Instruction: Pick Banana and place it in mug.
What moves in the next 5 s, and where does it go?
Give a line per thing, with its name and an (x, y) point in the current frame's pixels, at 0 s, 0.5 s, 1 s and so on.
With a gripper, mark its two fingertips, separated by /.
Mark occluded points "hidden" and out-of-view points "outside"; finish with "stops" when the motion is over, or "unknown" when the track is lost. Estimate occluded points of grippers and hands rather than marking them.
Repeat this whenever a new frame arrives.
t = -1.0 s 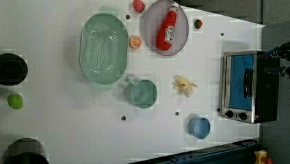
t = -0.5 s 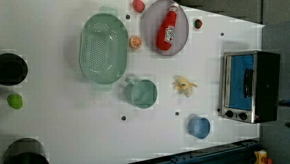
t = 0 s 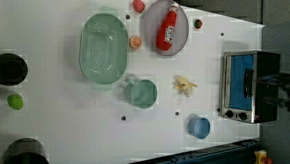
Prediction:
yellow peeled toy banana: (185, 86) (185, 86) (185, 86) (184, 88) (183, 87) (190, 89) (232, 90) (244, 95) (187, 103) (156, 102) (146, 96)
black two-finger gripper: (256, 79)/(263, 99) (193, 91)/(207, 101) (182, 84)/(194, 93) (177, 87)/(186, 92) (178, 86)/(183, 90) (186, 87)/(189, 90) (226, 88)/(229, 90) (237, 92)/(239, 94) (181, 100)/(184, 103) (149, 99)/(153, 102) (141, 92)/(150, 103)

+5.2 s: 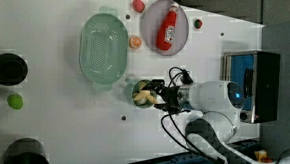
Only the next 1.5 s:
black two-finger gripper: (141, 89)/(154, 106) (173, 80)/(186, 99) (252, 62)/(258, 87) outside

